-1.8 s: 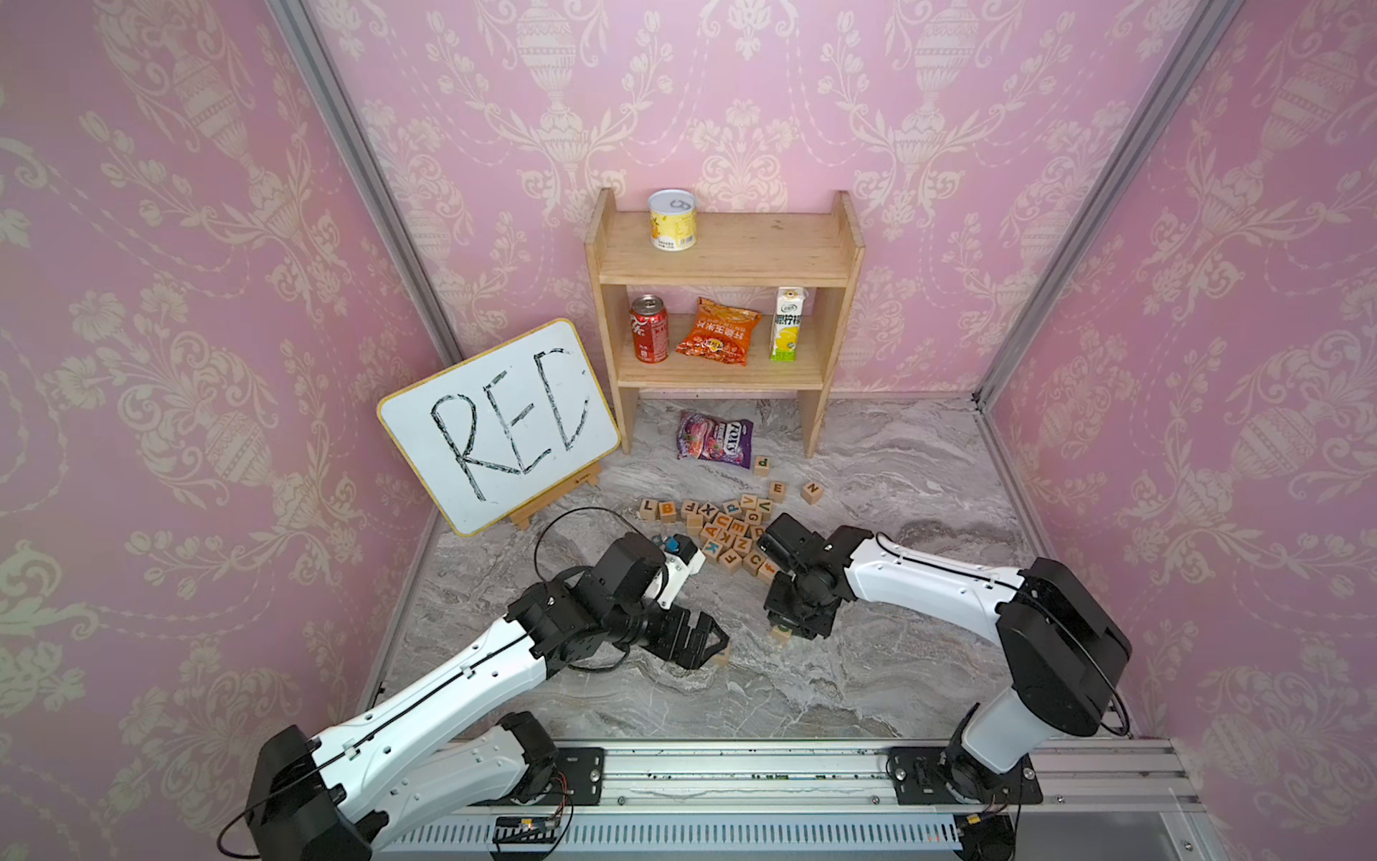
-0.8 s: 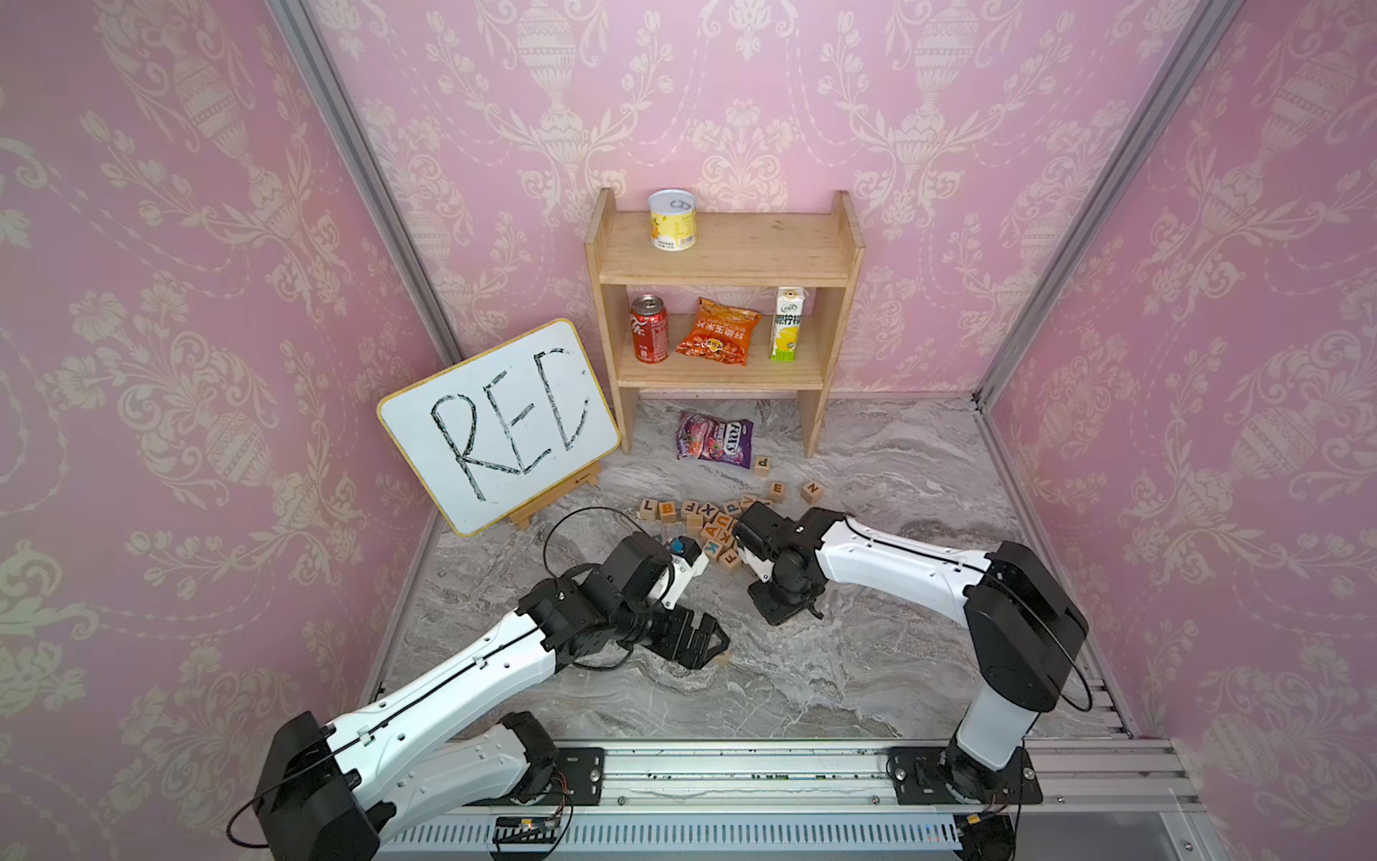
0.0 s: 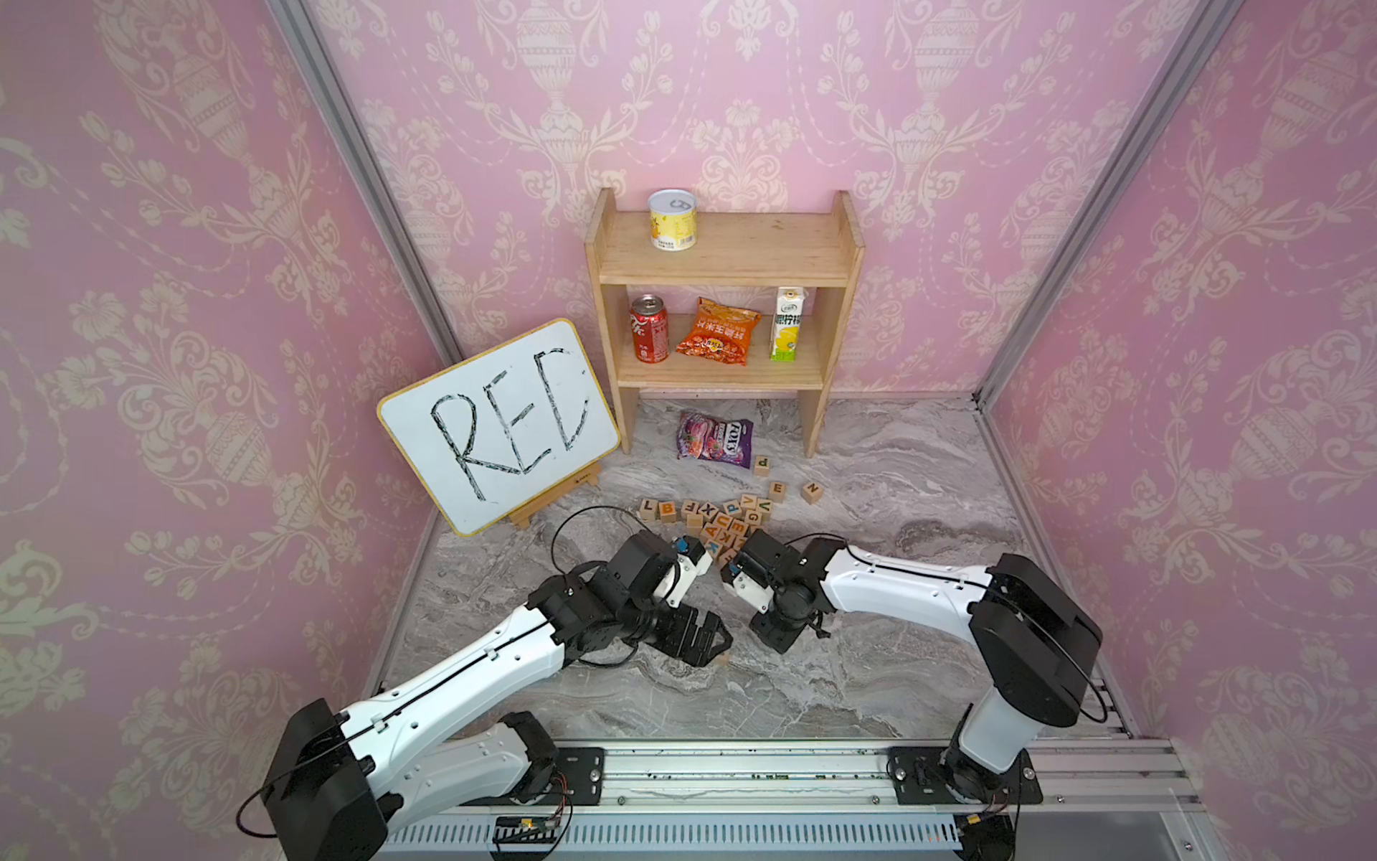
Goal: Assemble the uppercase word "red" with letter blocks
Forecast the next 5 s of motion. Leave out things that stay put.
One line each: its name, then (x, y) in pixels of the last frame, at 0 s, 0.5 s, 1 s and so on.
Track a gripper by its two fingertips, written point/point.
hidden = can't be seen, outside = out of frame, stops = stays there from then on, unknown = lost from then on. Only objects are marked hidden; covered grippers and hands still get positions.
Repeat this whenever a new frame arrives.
wooden letter block D: hidden hidden hidden (773, 633) (778, 635) (783, 636) (785, 636) (771, 634) (754, 640) stops
robot's right gripper: (764, 641)/(775, 627) (759, 647)/(779, 621) (747, 640)/(789, 607) (753, 627)/(808, 621) (766, 635)/(819, 654) (773, 636)/(808, 655) (784, 637)/(801, 643) (758, 630)/(775, 631) (746, 638)/(763, 638) (745, 649)/(762, 648) (738, 648)/(755, 646)

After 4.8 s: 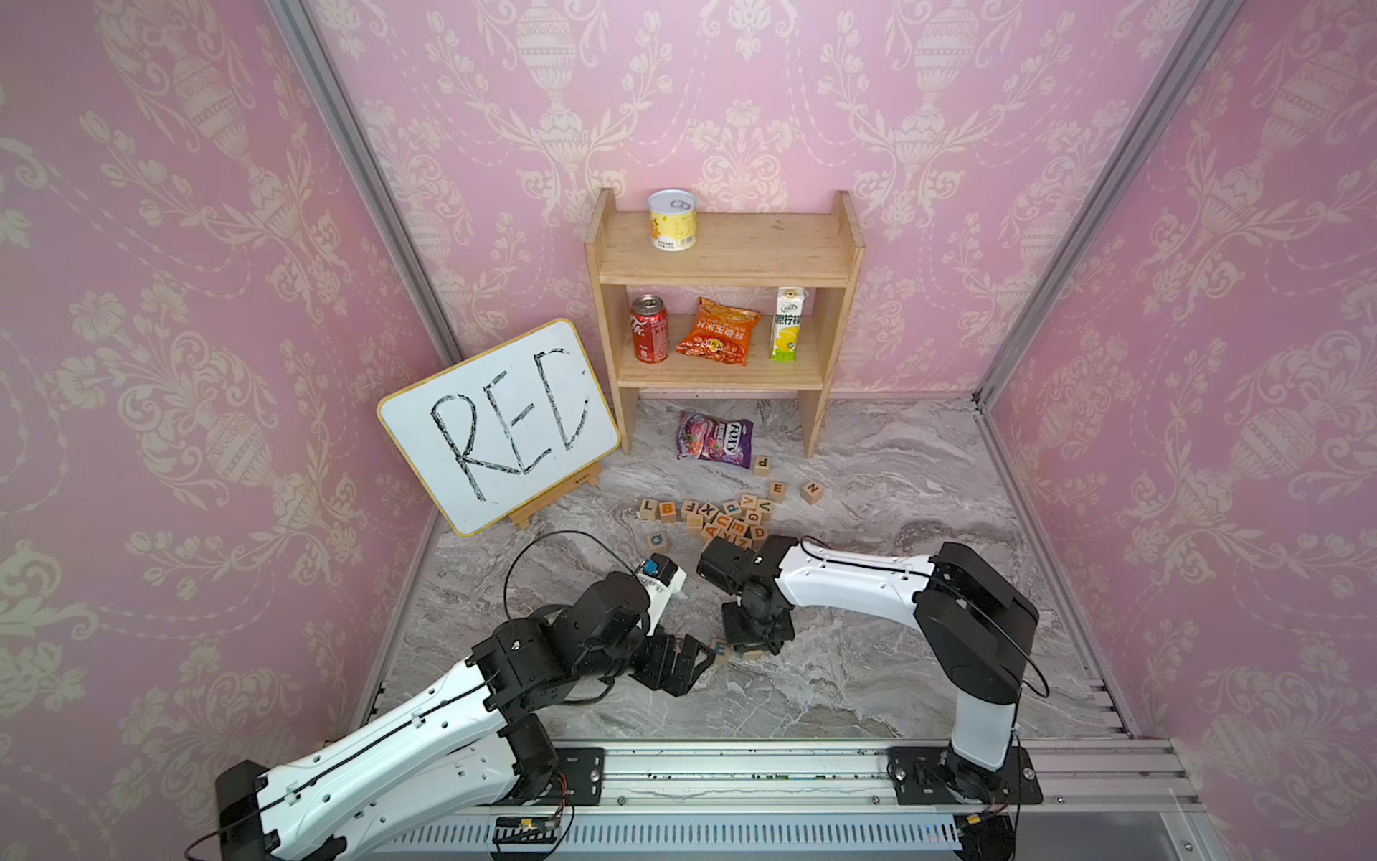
robot's left gripper: (664, 633)/(713, 658) (662, 632)/(712, 655) (664, 632)/(715, 655) (665, 628)/(716, 650) (659, 624)/(712, 641) (641, 593)/(697, 603) (619, 565)/(675, 574) (561, 537)/(616, 533) (508, 531)/(562, 519) (512, 526)/(564, 514) (520, 524)/(571, 515)
robot's right gripper: (741, 649)/(757, 648) (734, 649)/(759, 646) (731, 649)/(760, 645) (733, 641)/(762, 638) (731, 629)/(771, 622) (739, 595)/(790, 588) (787, 544)/(838, 546) (865, 511)/(915, 525) (884, 518)/(935, 529) (892, 509)/(944, 519) (880, 505)/(934, 509)

